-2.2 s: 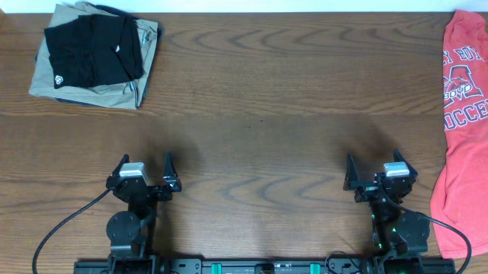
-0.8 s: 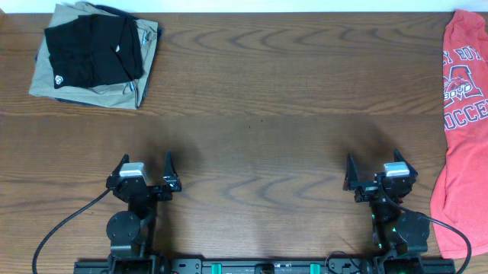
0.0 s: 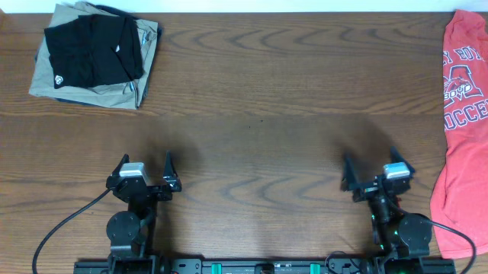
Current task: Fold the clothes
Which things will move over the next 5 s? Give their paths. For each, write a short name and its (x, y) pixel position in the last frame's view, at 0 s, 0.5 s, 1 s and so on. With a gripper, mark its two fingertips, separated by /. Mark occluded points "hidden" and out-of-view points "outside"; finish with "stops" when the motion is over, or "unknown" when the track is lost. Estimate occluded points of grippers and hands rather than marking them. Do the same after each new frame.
red printed T-shirt: (467, 139) (467, 139) (467, 139) (467, 139) (467, 139) (467, 139) (467, 139) (467, 139) (467, 137) (435, 114) (336, 105)
robot's right gripper: (342, 155)/(384, 147) (322, 182)/(351, 150) (367, 103)/(415, 98) (459, 60)/outside outside outside outside outside outside (422, 14)/(422, 14) (234, 75)/(234, 75)

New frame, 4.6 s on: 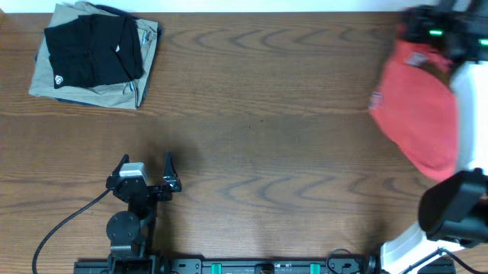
red printed T-shirt: (427, 108) (314, 104) (260, 113) (255, 119) (255, 119) (255, 119) (255, 121) (263, 122) (278, 121) (294, 120) (300, 120)
robot's right gripper: (383, 14)/(383, 14) (214, 99)/(214, 99) (185, 163)/(202, 145) (253, 107)/(286, 97) (312, 77)/(349, 79) (312, 80)/(336, 82) (328, 88)/(331, 88) (347, 94)/(347, 94) (392, 88)/(425, 102) (366, 98)/(402, 116) (339, 118)/(371, 135)

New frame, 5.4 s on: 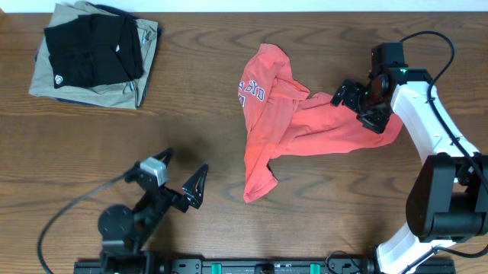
robot's left gripper: (173, 149)/(206, 165) (236, 143)/(265, 165) (241, 155)/(271, 175) (241, 162)/(267, 180) (249, 168)/(262, 177) (255, 173)/(256, 174) (248, 154)/(249, 155) (187, 147)/(195, 148) (223, 154)/(250, 165) (240, 169)/(252, 176) (242, 171)/(242, 171)
robot's right gripper: (333, 104)/(362, 124) (331, 104)/(360, 124) (337, 104)/(367, 123) (337, 104)/(367, 123) (337, 104)/(367, 123) (337, 105)/(367, 123) (337, 109)/(367, 127) (337, 115)/(368, 133) (328, 111)/(359, 128) stops

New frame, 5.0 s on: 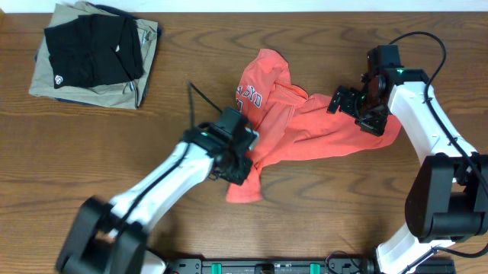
red printed T-shirt: (297, 125) (274, 139) (241, 157) (232, 157) (231, 157) (230, 157) (230, 157) (234, 154) (241, 144) (238, 141) (234, 138)
robot's left gripper: (242, 171)/(242, 171) (197, 139)/(197, 139) (176, 141)/(177, 141) (151, 142)/(152, 142) (153, 143)/(154, 142) (155, 143)/(156, 143) (155, 142)/(156, 142) (158, 141)/(158, 141) (151, 125)/(152, 125) (126, 132)/(128, 131) (126, 103)/(127, 103)
robot's right gripper: (329, 111)/(360, 128) (321, 116)/(352, 132) (272, 149)/(304, 152) (241, 144)/(273, 143) (240, 128)/(269, 126) (244, 132)/(265, 130) (240, 140)/(252, 137) (257, 133)/(257, 133) (326, 109)/(326, 109) (405, 137)/(405, 137) (415, 133)/(415, 133)

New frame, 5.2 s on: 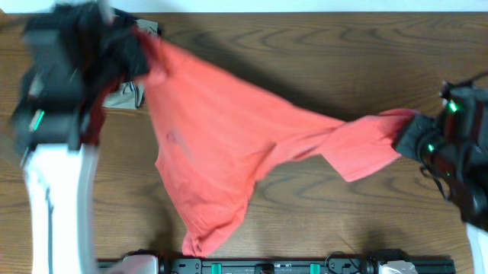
red printed T-shirt: (233, 137) (249, 142) (250, 143) (250, 143) (250, 143) (250, 143) (250, 143) (250, 143) (253, 140) stops
robot's left gripper: (138, 36)/(139, 36) (154, 75)/(187, 65) (138, 133)/(178, 122) (141, 191)/(181, 179) (172, 220)/(210, 215) (180, 233)/(216, 222) (186, 237)/(216, 226) (195, 238)/(208, 233) (201, 225)/(202, 224) (186, 214)/(187, 214) (182, 215)/(183, 215)
robot's right gripper: (407, 124)/(407, 124) (388, 116)/(391, 118) (374, 112)/(410, 129) (369, 114)/(413, 133) (364, 111)/(406, 130) (363, 112)/(406, 129) (363, 112)/(406, 129) (363, 113)/(406, 130) (363, 114)/(406, 131) (354, 109)/(395, 123) (388, 103)/(421, 123)

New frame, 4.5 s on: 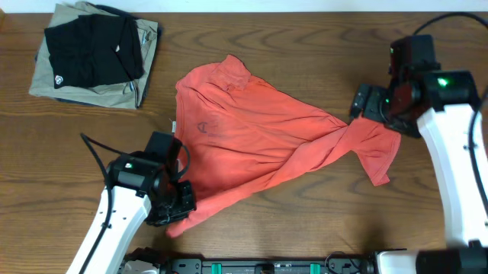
robot's left gripper: (186, 214)/(187, 214) (182, 215)/(183, 215) (183, 215)/(183, 214) (183, 215)/(184, 214) (183, 215)/(184, 214) (183, 215)/(184, 214) (183, 215)/(184, 214) (184, 205)/(185, 205) (184, 205)/(185, 205) (184, 205)/(185, 205) (181, 175)/(182, 175)
robot's right gripper: (354, 109)/(395, 123) (388, 103)/(421, 123) (378, 89)/(400, 104) (369, 94)/(388, 105) (373, 98)/(390, 108) (374, 103)/(387, 111) (384, 106)/(384, 106) (383, 94)/(395, 102) (371, 106)/(384, 113) (378, 107)/(378, 107) (406, 95)/(406, 95)

